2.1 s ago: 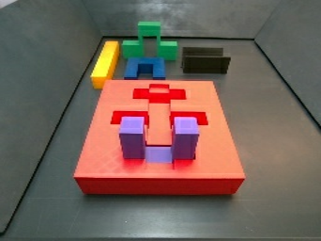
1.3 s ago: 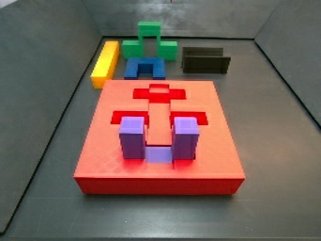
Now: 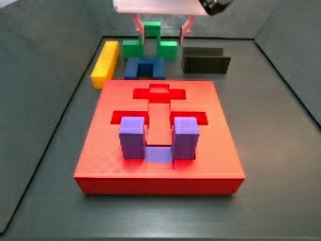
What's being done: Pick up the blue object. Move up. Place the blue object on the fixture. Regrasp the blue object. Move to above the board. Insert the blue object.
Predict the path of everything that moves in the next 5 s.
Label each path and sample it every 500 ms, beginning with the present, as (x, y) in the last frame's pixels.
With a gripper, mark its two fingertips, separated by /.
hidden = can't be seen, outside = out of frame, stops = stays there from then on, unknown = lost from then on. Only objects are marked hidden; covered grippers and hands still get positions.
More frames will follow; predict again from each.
blue U-shaped block: (145, 70) (145, 70) (145, 70) (145, 70) (146, 70) (148, 70) (148, 70) (147, 70) (145, 63) (146, 54) (151, 52)
gripper: (180, 43)/(145, 43) (184, 61)/(150, 60) (181, 74)/(148, 74) (180, 76)/(148, 76) (178, 79)/(146, 78) (169, 79)/(154, 79) (170, 78)/(155, 78) (168, 80)/(153, 80) (168, 68)/(152, 68) (167, 62)/(151, 63) (166, 65)/(150, 65)

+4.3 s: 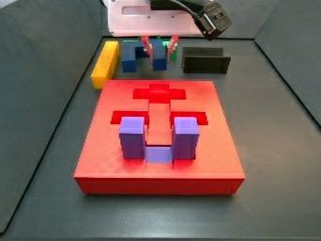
blue U-shaped block: (144, 54) (149, 52) (154, 50) (162, 46) (182, 30) (202, 14) (207, 19) (211, 25) (215, 31) (214, 45) (211, 47)
gripper: (167, 61)/(151, 62) (166, 64)/(150, 64) (166, 66)/(150, 66) (188, 50)/(171, 51) (219, 19)/(199, 19) (231, 14)/(210, 13) (241, 9)/(221, 8) (242, 13)/(223, 13) (241, 27)/(225, 27) (239, 40)/(225, 40) (237, 41)/(222, 41)

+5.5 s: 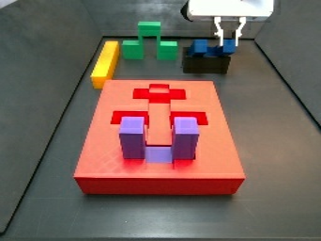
gripper: (235, 45)/(221, 46) (247, 41)/(214, 42) (261, 17)/(225, 16) (278, 3)/(240, 2) outside outside (303, 2)/(256, 8) (283, 12)/(242, 20) (263, 27)/(228, 34) (253, 36)/(220, 40) (247, 44)/(215, 47)

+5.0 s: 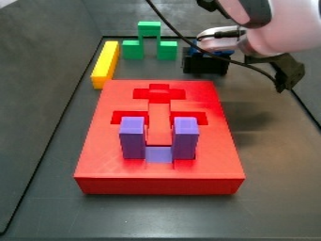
blue U-shaped block: (211, 52) (211, 52) (211, 52) (211, 52) (216, 34) (222, 11) hidden hidden hidden hidden hidden
gripper: (247, 44)/(215, 47) (243, 48)/(212, 50) (234, 47)/(220, 47) (234, 47)/(220, 48) (236, 44)/(222, 44) (246, 10)/(230, 11) outside outside outside outside outside

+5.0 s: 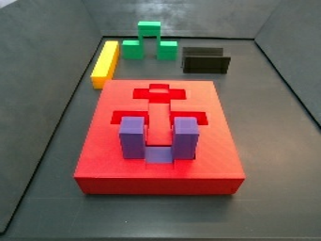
blue U-shaped block: hidden (164, 15) (182, 29) (180, 48) (166, 64) (159, 70) stops
gripper: outside outside (218, 12)/(192, 12) (215, 31)/(191, 32) (196, 50)/(174, 52) (189, 58)/(168, 59) (186, 60)/(165, 61) (186, 59)/(166, 60) (186, 56)/(166, 57) (187, 60)/(166, 61) (190, 57)/(169, 57)

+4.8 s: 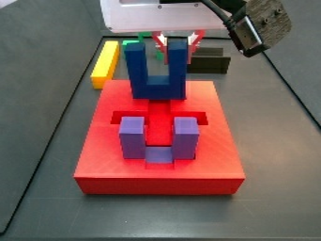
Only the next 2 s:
blue U-shaped block: (157, 71) (158, 72) (158, 72) (158, 74) (159, 86)
gripper: (187, 59)/(166, 60) (189, 58)/(168, 58) (187, 59)/(167, 60) (186, 61)/(165, 62) (186, 80)/(167, 81)

